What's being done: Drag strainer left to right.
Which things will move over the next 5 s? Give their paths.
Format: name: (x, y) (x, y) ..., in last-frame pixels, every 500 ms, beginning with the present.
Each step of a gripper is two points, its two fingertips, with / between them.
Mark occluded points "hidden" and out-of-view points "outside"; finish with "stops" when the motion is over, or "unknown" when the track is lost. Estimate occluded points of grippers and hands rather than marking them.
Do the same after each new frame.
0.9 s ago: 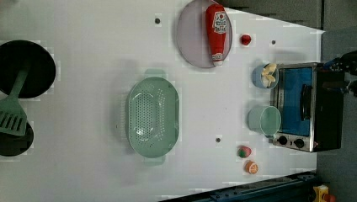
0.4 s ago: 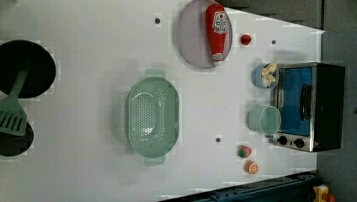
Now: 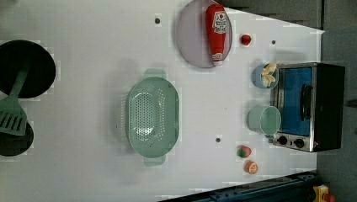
green strainer: (152, 117) (152, 117) (152, 117) (152, 117) (152, 117) (153, 116) (159, 112) (168, 108) (185, 109) (204, 109) (219, 106)
black robot gripper: outside (208, 121)/(231, 147) (162, 122)/(176, 154) (140, 102)/(148, 131) (154, 100)/(157, 127) (155, 101)/(158, 128) (163, 98)/(164, 124) (173, 97)/(174, 122) (189, 99)/(190, 123) (207, 98)/(208, 122) (222, 96)/(224, 119)

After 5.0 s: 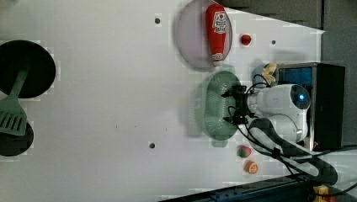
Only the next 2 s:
green strainer: (218, 105) (229, 108) stops
black robot gripper: (221, 95)/(223, 118) (232, 99)/(233, 121) (233, 97)/(236, 119) (264, 94)/(274, 120) outside

